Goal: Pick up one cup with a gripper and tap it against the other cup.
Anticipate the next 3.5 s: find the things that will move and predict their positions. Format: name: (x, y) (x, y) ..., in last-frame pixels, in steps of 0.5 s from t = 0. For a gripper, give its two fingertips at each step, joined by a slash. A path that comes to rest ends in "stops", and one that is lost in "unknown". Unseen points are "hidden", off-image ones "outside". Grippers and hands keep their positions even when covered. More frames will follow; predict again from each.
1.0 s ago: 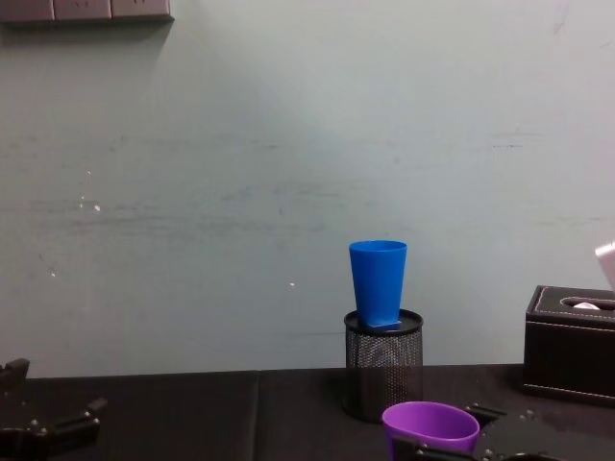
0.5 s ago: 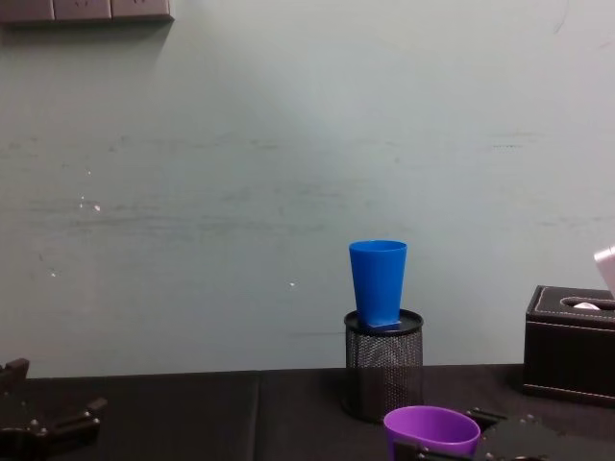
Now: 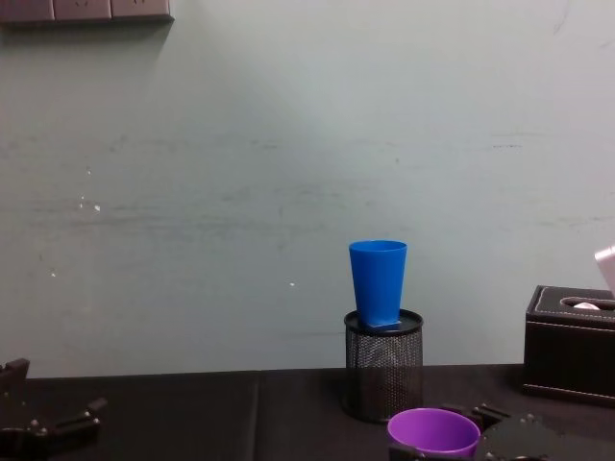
right gripper: (391, 453)/(444, 411) (414, 355)/(478, 327) (443, 352)/(506, 336) (467, 399)/(526, 393) stops

